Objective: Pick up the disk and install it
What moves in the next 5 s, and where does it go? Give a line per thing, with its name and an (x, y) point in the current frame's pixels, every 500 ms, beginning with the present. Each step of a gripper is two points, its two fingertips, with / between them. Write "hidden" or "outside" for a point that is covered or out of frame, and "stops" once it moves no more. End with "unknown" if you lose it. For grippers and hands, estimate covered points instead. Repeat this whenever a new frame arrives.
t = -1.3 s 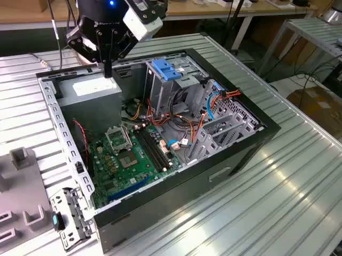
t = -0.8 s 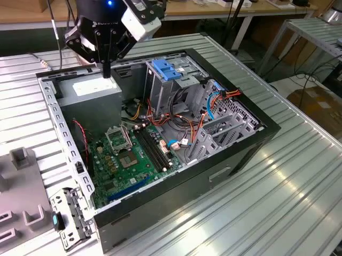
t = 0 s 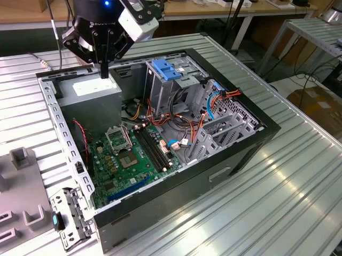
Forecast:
gripper: (106, 77)/(105, 77) (104, 78)/(103, 78) (102, 78)/(102, 78) (100, 79)/(100, 79) (99, 79)/(99, 79) (97, 79)/(97, 79) (94, 80)/(93, 80) (92, 81)/(91, 81) (90, 81)/(89, 81) (88, 81)/(88, 81) (86, 82)/(86, 82)

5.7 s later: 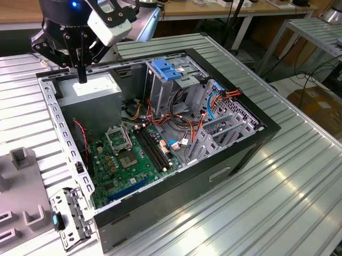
gripper: (84, 82)/(84, 82) (82, 83)/(82, 83) (81, 83)/(80, 83) (79, 83)/(78, 83) (76, 84)/(76, 84) (74, 85)/(74, 85) (72, 85)/(72, 85) (70, 85)/(70, 85) (69, 86)/(68, 86) (67, 86)/(66, 86) (65, 87)/(64, 87)

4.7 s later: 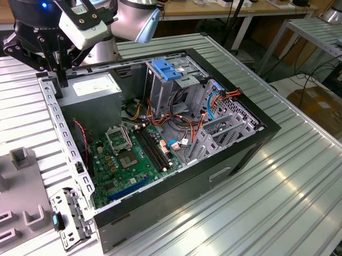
gripper: (66, 86)/(65, 86) (64, 87)/(64, 87) (62, 87)/(62, 87) (59, 88)/(59, 88) (57, 88)/(57, 88) (55, 89)/(55, 89) (52, 89)/(52, 90) (49, 90)/(49, 90) (46, 91)/(46, 91) (44, 92)/(43, 92) (42, 92)/(42, 92)

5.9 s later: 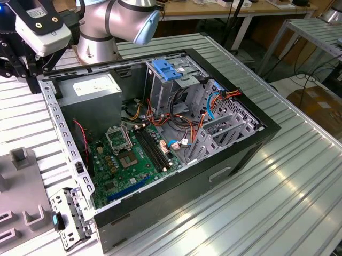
gripper: (39, 93)/(39, 93) (37, 94)/(37, 94) (36, 94)/(35, 94) (34, 95)/(34, 95) (32, 96)/(32, 96) (29, 97)/(29, 97) (26, 97)/(26, 97) (23, 98)/(22, 99) (20, 99)/(20, 99) (18, 100)/(17, 100) (15, 101)/(14, 101)

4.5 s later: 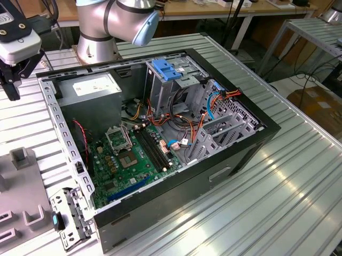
gripper: (18, 100)/(17, 100) (15, 101)/(14, 101) (12, 102)/(12, 102) (10, 103)/(9, 103) (7, 104)/(7, 104) (5, 105)/(4, 105) (3, 105)/(2, 105) (0, 106)/outside outside outside outside

